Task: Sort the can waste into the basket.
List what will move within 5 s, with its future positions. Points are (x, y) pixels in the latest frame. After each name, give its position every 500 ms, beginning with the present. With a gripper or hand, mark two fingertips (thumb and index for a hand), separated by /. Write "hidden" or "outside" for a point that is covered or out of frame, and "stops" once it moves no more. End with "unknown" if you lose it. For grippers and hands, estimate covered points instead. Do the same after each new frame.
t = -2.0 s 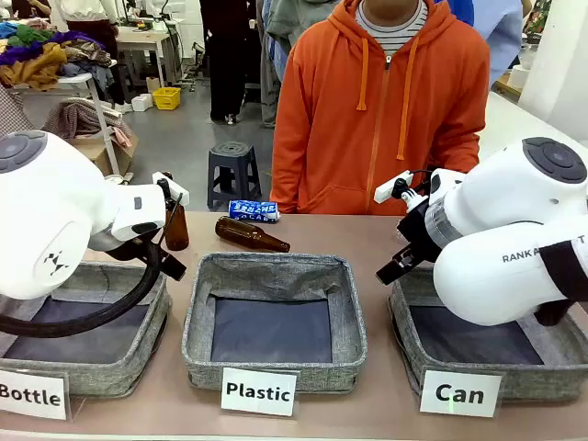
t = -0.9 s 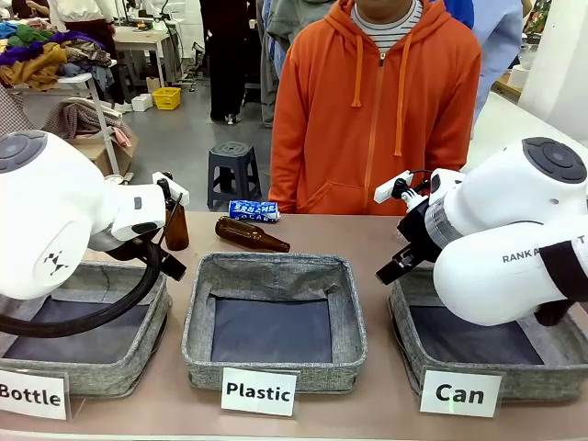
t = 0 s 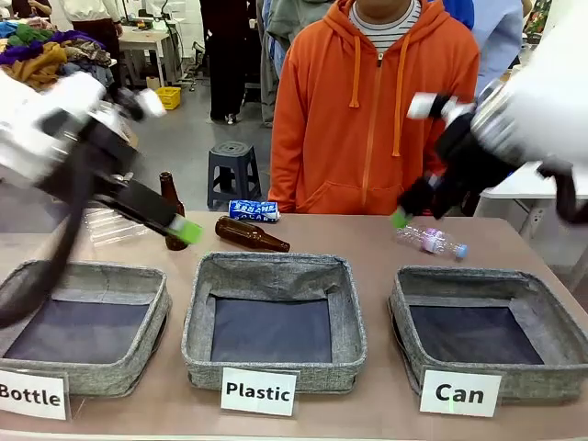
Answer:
brown glass bottle: (173, 215) (173, 215) (173, 215) (173, 215) (173, 215) (173, 215) (170, 218) (159, 231) (147, 245) (136, 258) (124, 272)
hand on the left: outside outside outside (294, 154)/(291, 167) (231, 163)/(204, 165) (190, 208)/(149, 209) (184, 228)/(159, 228) outside outside outside outside
robot's left gripper: (204, 242)/(177, 231) (5, 184)/(39, 212) outside outside outside (47, 118)/(59, 147) (85, 149)/(85, 150) (73, 163)/(63, 160) (53, 150)/(51, 150) outside outside
robot's right gripper: (436, 224)/(398, 235) (544, 165)/(528, 122) outside outside stops

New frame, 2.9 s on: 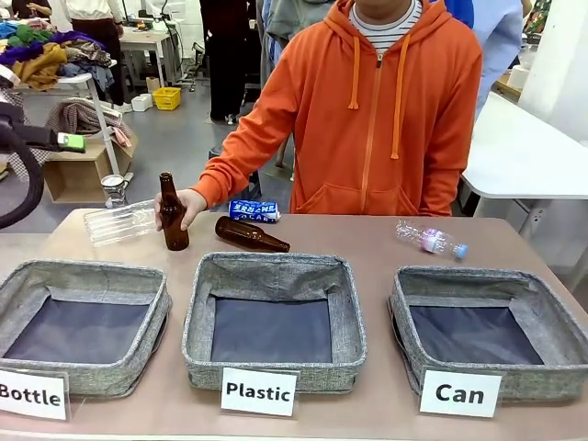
brown glass bottle: (173, 215) (161, 228) (150, 242) (138, 255) (126, 269) (115, 282) (103, 296) (92, 309) (80, 323) (75, 328) (75, 328)
robot's left gripper: (86, 142)/(88, 146) (69, 163)/(58, 160) (73, 158)/(67, 156) outside outside outside outside (64, 154)/(75, 152) (91, 180)/(99, 174) (88, 184)/(94, 173) (97, 183)/(96, 170)

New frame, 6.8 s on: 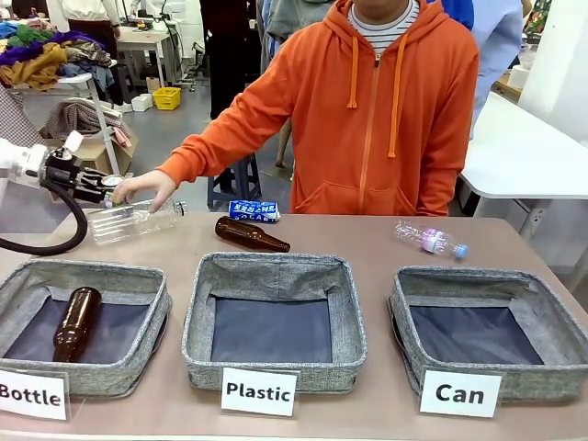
black drink can: (115, 194) hidden hidden hidden hidden hidden hidden hidden (46, 246) (54, 245) (67, 242)
large clear plastic bottle: (134, 220) (133, 219) (133, 219) (154, 226) (206, 245) (258, 264) (274, 292) (271, 311) (268, 319) stops
hand on the left: (152, 210)/(115, 201) (148, 225)/(106, 209) (147, 230)/(102, 212) (170, 233)/(129, 220) (230, 241)/(195, 241) (290, 248)/(261, 263) (318, 261)/(287, 278) (300, 234)/(277, 247) (288, 187)/(276, 198) outside outside
robot's left gripper: (128, 195)/(128, 194) (65, 156)/(71, 149) outside outside outside outside outside outside outside (47, 249)/(57, 228) (47, 249)/(57, 228)

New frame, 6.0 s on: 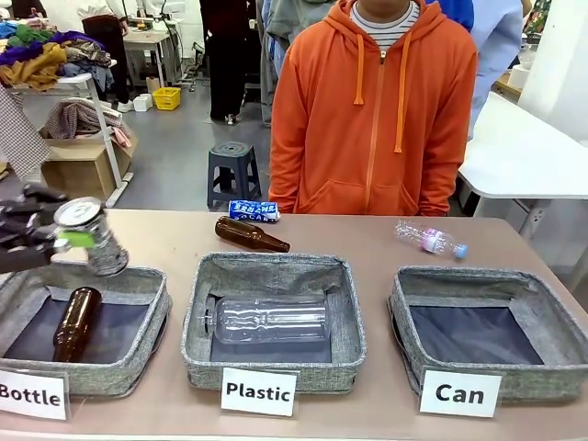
black drink can: (93, 237) (244, 225) (451, 279) (537, 313) (526, 324) (531, 306) (545, 273) (535, 289) (517, 328) (509, 329) (508, 328)
large clear plastic bottle: (268, 320) (268, 320) hidden hidden hidden hidden (268, 320) (268, 320) (268, 324) (266, 335) (265, 340)
small plastic bottle with pink label and blue cap: (430, 240) (430, 240) hidden hidden hidden hidden (354, 225) (298, 263) (292, 285) (285, 302) (279, 313)
hand on the right: outside (407, 183)/(408, 193) outside outside (418, 222)/(425, 245) (393, 218)/(398, 237) (345, 220)/(346, 239) (292, 247)/(300, 276) (280, 251)/(300, 277) (307, 230)/(322, 249) (348, 199)/(354, 209)
robot's left gripper: (83, 245)/(89, 224) (220, 222)/(225, 197) (512, 304)/(501, 274) (538, 323)/(532, 297) (552, 314)/(544, 287) (505, 323)/(506, 301) (573, 277)/(567, 255) (560, 283)/(548, 230) (560, 281)/(548, 228) (547, 259)/(531, 210) (487, 220)/(465, 180)

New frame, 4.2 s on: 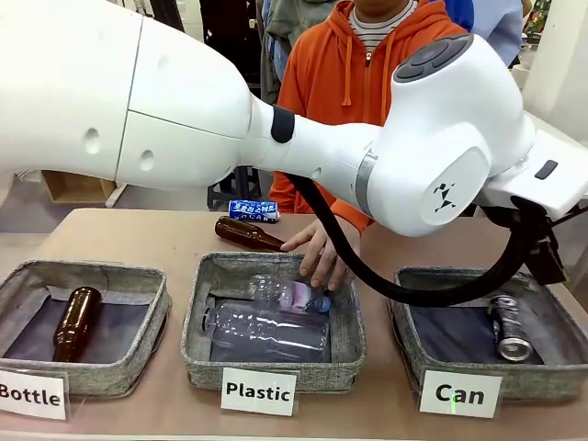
brown glass bottle: (250, 235) (250, 235) (250, 235) (250, 235) (250, 235) (250, 235) (250, 235) (250, 235) (250, 235) (249, 236) (244, 225)
small plastic bottle with pink label and blue cap: (288, 296) (283, 307) (279, 313) stops
hand on the left: outside outside outside outside outside outside (311, 197)/(306, 206) (286, 187)/(278, 197) (269, 224)/(250, 247) (259, 226)/(250, 250) (253, 215)/(243, 239)
hand on the right: (282, 248)/(303, 273) (323, 218)/(335, 233) (364, 200)/(371, 209) (389, 201)/(397, 210) outside outside outside outside outside outside outside
robot's left gripper: (555, 277)/(543, 225) (516, 230)/(497, 186) (501, 234)/(480, 191) (434, 172)/(407, 144) (253, 117)/(239, 122) (38, 210)/(45, 225) (75, 222)/(80, 231) (72, 220)/(77, 229) (153, 162)/(146, 173) (189, 138)/(175, 156) outside
robot's right gripper: outside outside outside outside (529, 206)/(527, 145) (488, 193)/(487, 133) stops

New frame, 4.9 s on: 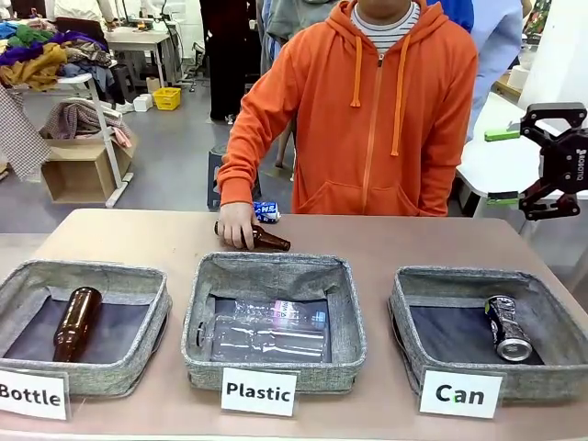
brown glass bottle: (250, 234) (220, 188) (177, 242) (134, 296) (108, 328) stops
hand on the left: (259, 224)/(251, 248) (231, 180)/(213, 202) (190, 227)/(164, 240) (149, 273)/(116, 277) (137, 273)/(103, 276) (213, 191)/(193, 202) outside outside outside outside outside
robot's left gripper: outside outside outside outside outside outside (76, 52)/(57, 75) (207, 132)/(181, 131) (244, 185)/(217, 177) (252, 193)/(224, 185) (258, 193)/(235, 181)

